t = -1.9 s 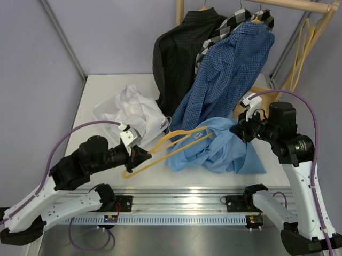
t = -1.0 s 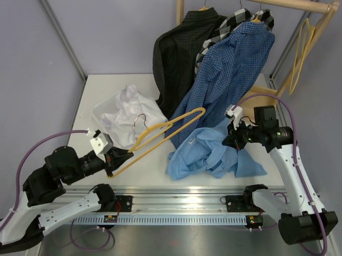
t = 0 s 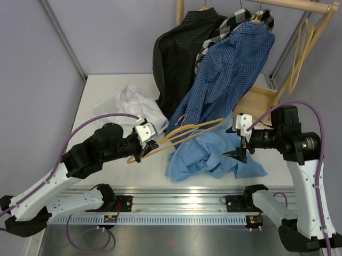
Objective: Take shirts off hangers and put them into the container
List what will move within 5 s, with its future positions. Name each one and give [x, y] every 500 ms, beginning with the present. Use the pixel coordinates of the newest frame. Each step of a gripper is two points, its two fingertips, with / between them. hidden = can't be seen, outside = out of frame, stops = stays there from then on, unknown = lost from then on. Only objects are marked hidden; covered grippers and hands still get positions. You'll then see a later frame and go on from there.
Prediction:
yellow hanger: [178, 135] [182, 144] [186, 148] [193, 142] [212, 125] [245, 105] [278, 84] [292, 68] [299, 53] [294, 51] [296, 49]
robot's left gripper: [159, 145]/[159, 145] [163, 149]/[163, 149] [164, 149]/[164, 149] [164, 146]/[164, 146] [141, 121]/[156, 139] [141, 126]/[155, 142] stops
robot's right gripper: [223, 152]/[226, 131] [210, 157]/[206, 139] [211, 156]/[209, 148] [213, 152]/[213, 152] [231, 135]/[231, 135] [252, 105]/[252, 105] [279, 105]/[280, 105] [282, 92]/[282, 92] [288, 71]/[288, 71] [282, 62]/[283, 62] [276, 61]/[282, 63]

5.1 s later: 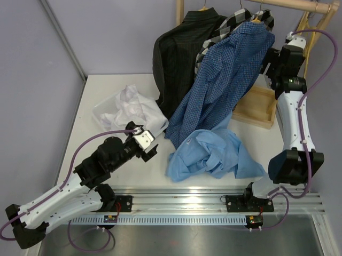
yellow hanger: [297, 49] [293, 49] [287, 50] [281, 51] [286, 52] [288, 52] [291, 52] stops
light blue shirt: [213, 154] [213, 154] [213, 154] [214, 154] [215, 153] [202, 146] [177, 131] [140, 113] [121, 99] [115, 86] [109, 69]
dark blue checked shirt: [223, 84] [223, 84] [223, 84] [223, 84] [223, 84] [227, 80] [229, 79] [226, 85] [223, 90] stops
robot's left gripper: [144, 127]/[158, 144] [160, 140]/[167, 161] [190, 149]/[197, 168] [198, 155]/[210, 170] [202, 158]/[202, 158] [188, 146]/[188, 146] [153, 117]/[153, 117] [111, 83]/[111, 83] [94, 57]/[95, 57] [81, 43]/[81, 43] [70, 23]/[70, 23]
robot's right gripper: [266, 66]/[284, 72] [260, 85]/[285, 83] [230, 133]/[246, 125] [227, 141]/[241, 131] [228, 141]/[243, 131] stops

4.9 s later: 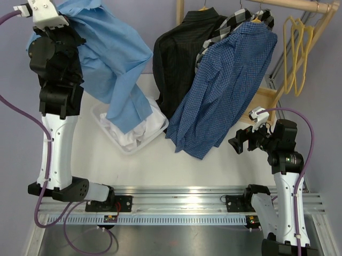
light blue shirt: [105, 61] [128, 104] [133, 113] [134, 116] [135, 116] [136, 117] [133, 120] [132, 121] [133, 119] stops
robot's left gripper: [64, 15]/[64, 15] [109, 87]/[109, 87] [130, 117]/[130, 117] [125, 120]/[132, 118] [110, 101]/[127, 97] [131, 103]/[144, 102] [121, 115]/[121, 115] [129, 124]/[131, 124] [114, 110]/[132, 110] [112, 119]/[131, 120] [110, 118]/[130, 120]
robot's right gripper: [229, 140]/[245, 131] [229, 140]/[245, 131] [229, 140]/[245, 131] [229, 140]/[245, 131] [229, 140]/[245, 131] [229, 140]/[245, 131] [230, 140]/[245, 131] [230, 140]/[246, 131] [233, 122]/[248, 111] [228, 72]/[244, 69] [218, 42]/[236, 49]

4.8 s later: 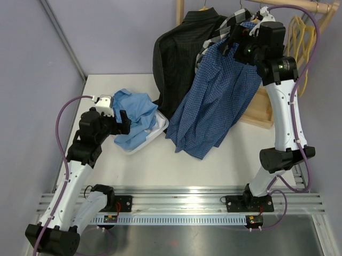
dark blue checked shirt: [223, 91] [223, 92] [228, 94] [228, 95] [228, 95] [229, 97] [231, 101] [234, 99] [236, 99] [239, 97] [236, 110]
yellow hanger: [247, 40] hidden [252, 40] [250, 41] [250, 41] [252, 41] [256, 43] [256, 42] [255, 42] [256, 45] [242, 76]
robot's left gripper: [111, 118]/[130, 120] [110, 118]/[129, 120] [110, 118]/[130, 120] [111, 118]/[130, 120] [111, 118]/[131, 120] [111, 118]/[131, 120] [112, 118]/[131, 121] [113, 118]/[132, 121] [113, 118]/[132, 121] [114, 118]/[133, 121] [120, 119]/[138, 124]
robot's right gripper: [220, 48]/[238, 54] [217, 29]/[236, 39] [229, 51]/[247, 58] [258, 51]/[275, 58] [231, 42]/[249, 47] [230, 50]/[242, 54] [254, 54]/[262, 57] [258, 59]/[258, 59] [260, 56]/[260, 56] [265, 57]/[265, 57] [263, 96]/[263, 96]

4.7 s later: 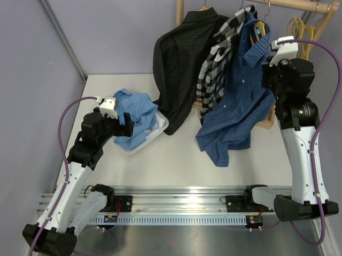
dark blue checked shirt: [241, 97] [232, 119] [219, 138] [203, 149] [198, 154] [198, 154] [198, 154] [199, 154] stops
yellow hanger: [256, 46] [231, 97] [206, 134] [187, 146] [182, 155] [182, 156] [182, 158] [183, 158] [185, 159] [186, 158] [188, 150]
robot's left gripper: [115, 118]/[134, 122] [129, 119]/[145, 128] [154, 125]/[160, 146] [170, 133]/[172, 151] [173, 138]/[174, 148] [178, 142]/[178, 147] [182, 147]/[182, 150] [182, 149]/[182, 155] [181, 151]/[182, 152] [185, 155]/[185, 155] [181, 140]/[182, 140]
robot's right gripper: [266, 68]/[266, 68] [257, 119]/[257, 119] [231, 142]/[231, 142] [214, 148]/[214, 148] [212, 150]/[212, 150] [211, 151]/[211, 151] [212, 152]/[212, 152] [214, 152]/[214, 152] [215, 153]/[215, 153] [211, 153]/[211, 141] [208, 141]/[212, 126]

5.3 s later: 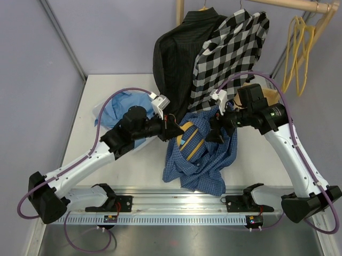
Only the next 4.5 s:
dark blue checked shirt: [202, 150] [205, 149] [208, 149] [210, 149] [209, 152] [208, 155] [208, 156] [209, 155] [210, 153] [211, 152]
yellow hanger: [191, 140] [191, 139] [191, 139] [191, 139] [190, 143] [189, 148] [189, 149] [194, 143] [199, 136] [202, 132]
robot's left gripper: [184, 131]/[184, 131] [187, 121]/[187, 121] [189, 121]/[189, 121] [190, 130]/[190, 130] [187, 135]/[187, 135] [188, 142]/[188, 142] [188, 142]/[188, 143] [188, 143]/[188, 144] [181, 122]/[189, 137] [171, 133]/[186, 142]
robot's right gripper: [206, 139]/[213, 127] [209, 126]/[212, 124] [204, 102]/[204, 102] [193, 129]/[194, 127] [200, 144]/[199, 130] [201, 145]/[199, 130] [199, 149]/[196, 138] [196, 145]/[196, 144] [208, 139]/[208, 137] [217, 131]/[217, 130]

